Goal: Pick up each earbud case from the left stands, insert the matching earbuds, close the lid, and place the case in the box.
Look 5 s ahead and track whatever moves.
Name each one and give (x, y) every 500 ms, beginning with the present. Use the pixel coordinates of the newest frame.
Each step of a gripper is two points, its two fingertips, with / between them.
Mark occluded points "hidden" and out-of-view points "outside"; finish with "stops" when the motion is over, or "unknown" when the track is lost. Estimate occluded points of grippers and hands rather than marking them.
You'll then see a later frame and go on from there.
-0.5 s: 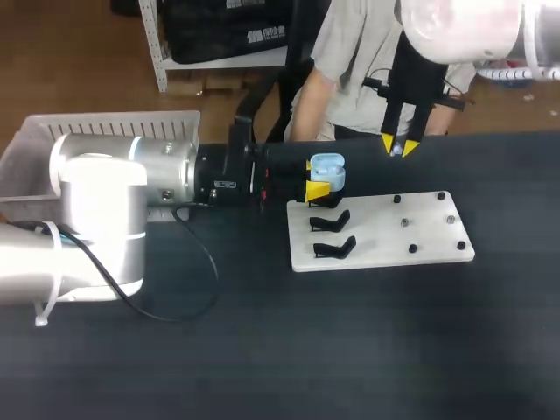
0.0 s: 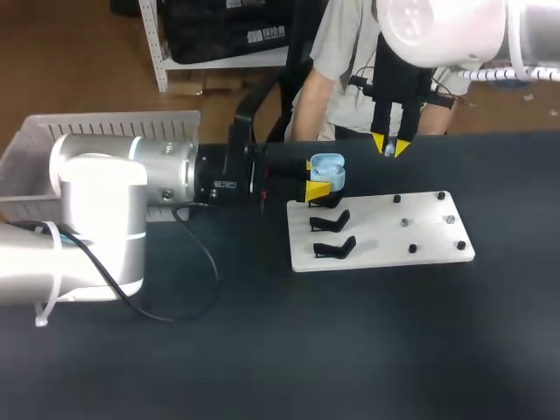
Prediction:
light blue earbud: (389, 150) (376, 151) (362, 152) (347, 153) (343, 152) (346, 151) (342, 152) (326, 155) (326, 160) stops
robot's right gripper: (388, 151)/(398, 154) (381, 143)/(391, 144) (367, 140)/(378, 141) (344, 153)/(355, 152) (344, 153)/(354, 153) (343, 154)/(354, 154) (342, 152)/(352, 151) (323, 157)/(334, 155) (323, 162)/(334, 160) stops

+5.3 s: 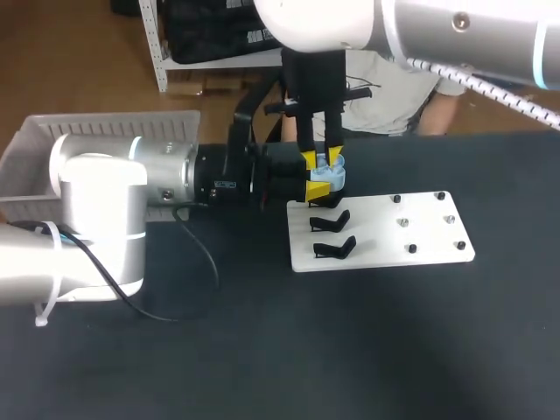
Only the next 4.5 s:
robot's right gripper: (319, 166)/(330, 164) (319, 163)/(329, 161) (319, 165)/(330, 163) (319, 165)/(329, 163) (319, 168)/(330, 166) (320, 167)/(330, 165) (311, 170)/(337, 162) (317, 141)/(368, 137) (337, 147)/(394, 152) (335, 164)/(393, 167)

